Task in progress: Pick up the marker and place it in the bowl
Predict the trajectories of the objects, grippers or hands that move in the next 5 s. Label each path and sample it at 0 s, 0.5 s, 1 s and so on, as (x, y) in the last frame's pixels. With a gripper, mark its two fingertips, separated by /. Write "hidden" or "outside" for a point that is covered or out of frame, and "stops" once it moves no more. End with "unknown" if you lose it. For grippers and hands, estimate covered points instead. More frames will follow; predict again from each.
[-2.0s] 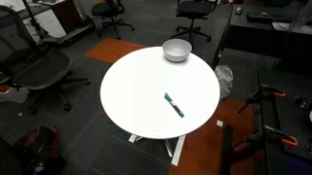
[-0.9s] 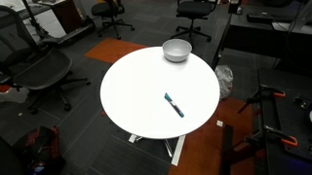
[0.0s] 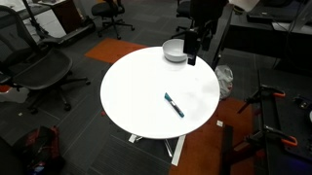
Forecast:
teal marker: (174, 105) (174, 105) (174, 105) (174, 105) (174, 105) (174, 105) (174, 105) (173, 105) (171, 103) (170, 90) (173, 72)
gripper: (204, 51)/(192, 64) (190, 73)/(175, 86) (180, 88)/(163, 99) (179, 97)/(161, 107) (181, 99)/(163, 109) (181, 98)/(164, 107) (181, 98)/(164, 107) (175, 102)/(168, 106) (172, 101)/(169, 103) (170, 89)/(167, 90) (174, 70)/(171, 72)

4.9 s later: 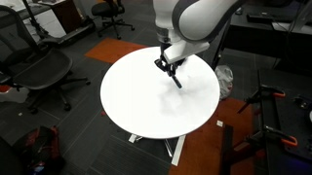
teal marker: (172, 75) (180, 51) (186, 34) (185, 28) (181, 31) (177, 35) (175, 39) (176, 50) stops
gripper: (173, 73)/(170, 75) (182, 50)/(178, 51) (187, 33)/(183, 34) (186, 27)/(183, 28) (182, 30)/(179, 31) (178, 34)/(175, 35) (176, 38)/(173, 39) (177, 37)/(169, 39) (178, 31)/(164, 35) (179, 25)/(165, 30) (185, 24)/(171, 30)

